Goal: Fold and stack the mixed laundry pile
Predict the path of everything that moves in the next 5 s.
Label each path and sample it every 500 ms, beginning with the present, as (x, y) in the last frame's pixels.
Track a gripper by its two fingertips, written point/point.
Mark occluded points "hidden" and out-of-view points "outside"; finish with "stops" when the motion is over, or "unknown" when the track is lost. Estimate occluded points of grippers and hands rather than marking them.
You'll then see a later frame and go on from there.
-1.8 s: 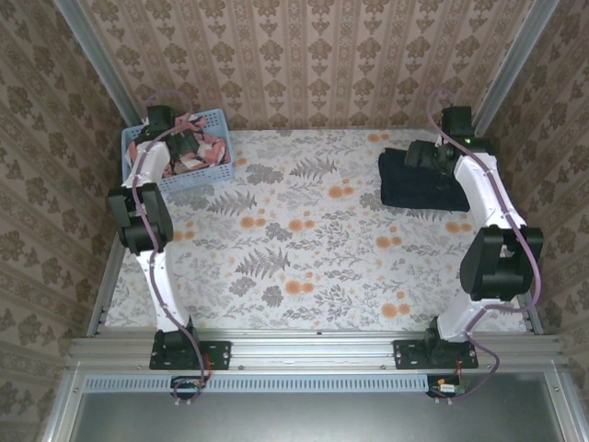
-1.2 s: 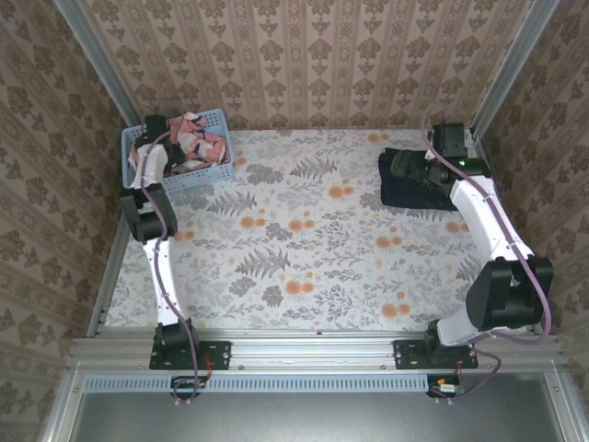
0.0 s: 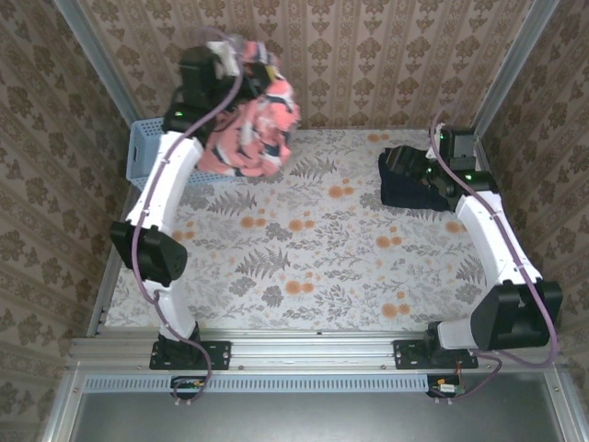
pink shark-print shorts: (248, 120) (352, 164) (343, 215) (345, 227) (344, 231) (346, 229) (333, 195) (306, 165) (291, 173) (309, 210) (316, 225)
robot's left gripper: (270, 73)/(270, 72) (330, 115)/(330, 115) (283, 189)/(295, 185) (255, 210)/(283, 205) (272, 193)/(296, 193) (275, 215)/(285, 215) (274, 182)/(275, 182) (230, 82)/(232, 83) (303, 97)/(304, 97) (301, 158)/(328, 160) (230, 207)/(256, 198)
robot's right gripper: (394, 158)/(422, 169) (356, 167)/(377, 168) (371, 184)/(371, 184) (370, 197)/(387, 201) (339, 208)/(359, 207) (353, 197)/(353, 197) (370, 159)/(370, 159) (361, 107)/(362, 107) (386, 184)/(386, 184) (398, 196)/(414, 205) (361, 207)/(375, 211)

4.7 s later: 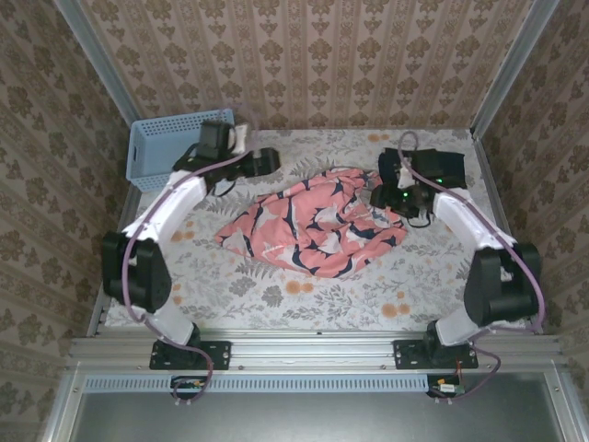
pink shark-print shorts: (316, 225) (316, 225) (316, 225) (325, 227) (328, 227) (328, 227) (328, 227) (328, 227) (328, 227) (331, 213) (335, 210)
robot's left gripper: (253, 166)/(280, 162) (219, 221)/(244, 210) (208, 234)/(234, 221) (219, 259)/(236, 247) (224, 255)/(230, 251) (231, 218)/(238, 214) (231, 227)/(243, 221) (228, 239)/(243, 233) (241, 236)/(241, 236) (228, 148)/(228, 148) (236, 214)/(253, 206)
robot's right gripper: (373, 201)/(389, 207) (359, 212)/(374, 216) (368, 206)/(368, 206) (383, 204)/(385, 205) (379, 206)/(379, 206) (377, 208)/(380, 210) (376, 209)/(382, 211) (376, 211)/(381, 213) (377, 212)/(378, 212) (377, 161)/(377, 161) (396, 167)/(396, 167)

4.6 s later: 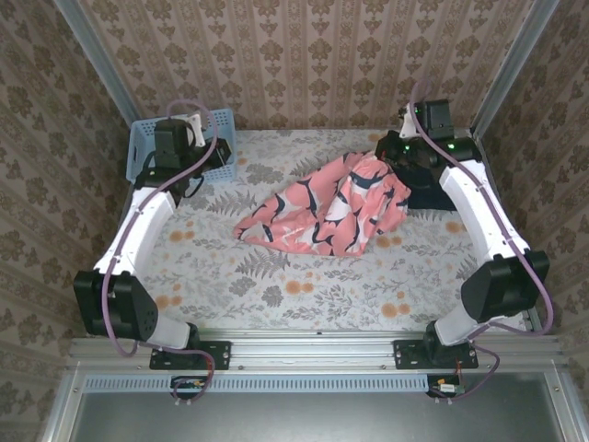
pink shark-print shorts: (332, 209) (336, 211) (340, 212) (341, 213) (328, 165) (316, 134) (313, 175) (312, 211) (323, 226) stops
robot's left gripper: (226, 147)/(228, 147) (241, 221)/(258, 213) (242, 241)/(262, 235) (259, 228)/(259, 228) (209, 77)/(209, 76) (191, 89)/(191, 89) (130, 58)/(131, 58) (233, 110)/(252, 102) (226, 131)/(253, 122) (281, 212)/(300, 207) (274, 226)/(291, 220)
robot's right gripper: (378, 151)/(378, 151) (397, 174)/(398, 174) (400, 171)/(400, 171) (400, 171)/(400, 171) (425, 89)/(425, 89) (438, 91)/(438, 91) (457, 108)/(457, 108) (402, 139)/(411, 153) (408, 153)/(425, 168) (411, 217)/(423, 225) (412, 228)/(412, 228)

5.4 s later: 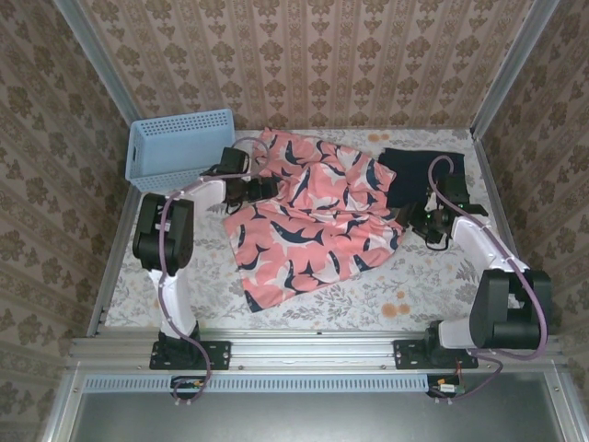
robot's left gripper: (248, 198)/(273, 192) (238, 223)/(266, 217) (237, 288)/(265, 279) (243, 305)/(270, 304) (238, 301)/(261, 291) (235, 307)/(251, 299) (250, 282)/(251, 282) (250, 244)/(250, 244) (242, 196)/(242, 196) (257, 146)/(267, 145) (243, 149)/(274, 146)
robot's right gripper: (399, 221)/(414, 230) (386, 246)/(405, 256) (388, 248)/(393, 251) (371, 245)/(377, 248) (372, 239)/(378, 243) (373, 242)/(378, 245) (379, 251)/(379, 251) (390, 261)/(390, 261) (396, 255)/(397, 255) (397, 206)/(403, 212) (395, 170)/(417, 188)

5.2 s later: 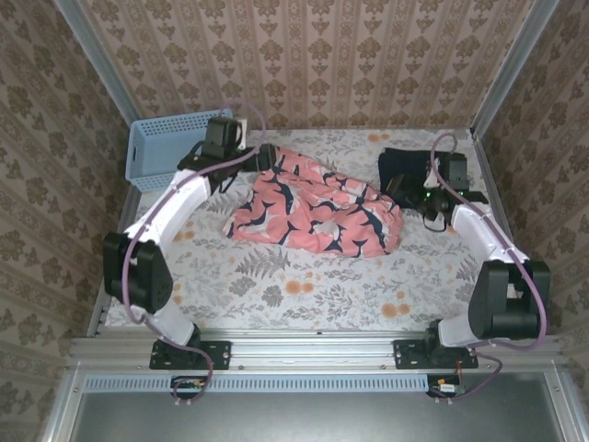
pink shark-print shorts: (315, 207) (315, 207) (311, 226) (310, 250) (310, 250) (310, 249) (310, 245) stops
robot's left gripper: (241, 157)/(270, 155) (291, 203)/(291, 203) (287, 245)/(287, 245) (255, 234)/(279, 233) (241, 219)/(260, 216) (257, 217)/(257, 217) (251, 188)/(253, 188) (244, 209)/(263, 207) (253, 214)/(253, 214) (247, 206)/(248, 206) (243, 217)/(244, 217)
robot's right gripper: (391, 189)/(413, 203) (361, 217)/(363, 218) (356, 240)/(361, 241) (356, 247)/(374, 251) (393, 228)/(414, 236) (390, 242)/(394, 244) (396, 238)/(396, 238) (396, 237)/(396, 237) (396, 237)/(396, 237) (396, 234)/(396, 234) (396, 232)/(396, 232)

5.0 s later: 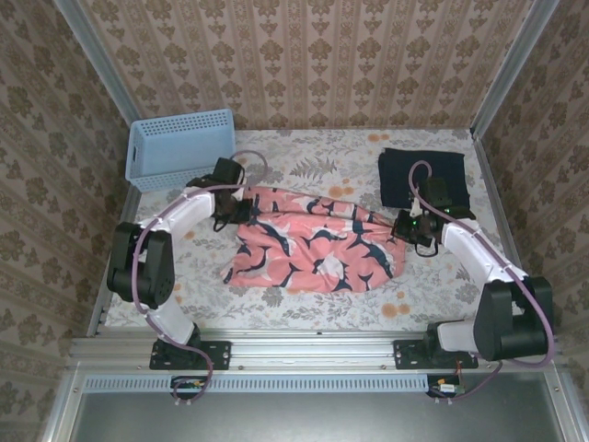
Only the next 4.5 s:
pink shark-print shorts: (314, 242) (314, 246) (315, 235) (316, 224) (317, 216) stops
robot's left gripper: (243, 218)/(243, 218) (238, 227)/(244, 227) (241, 216)/(241, 216) (247, 172)/(247, 172) (267, 159)/(267, 159) (247, 162)/(275, 163) (291, 177)/(291, 177) (279, 218)/(280, 218) (300, 197)/(303, 197) (318, 217)/(318, 217)
robot's right gripper: (396, 232)/(396, 232) (394, 229)/(395, 229) (396, 228)/(397, 228) (401, 218)/(401, 218) (400, 220)/(400, 220) (397, 209)/(408, 216) (382, 211)/(385, 212) (379, 228)/(382, 229) (382, 204)/(410, 218) (386, 232)/(403, 244)

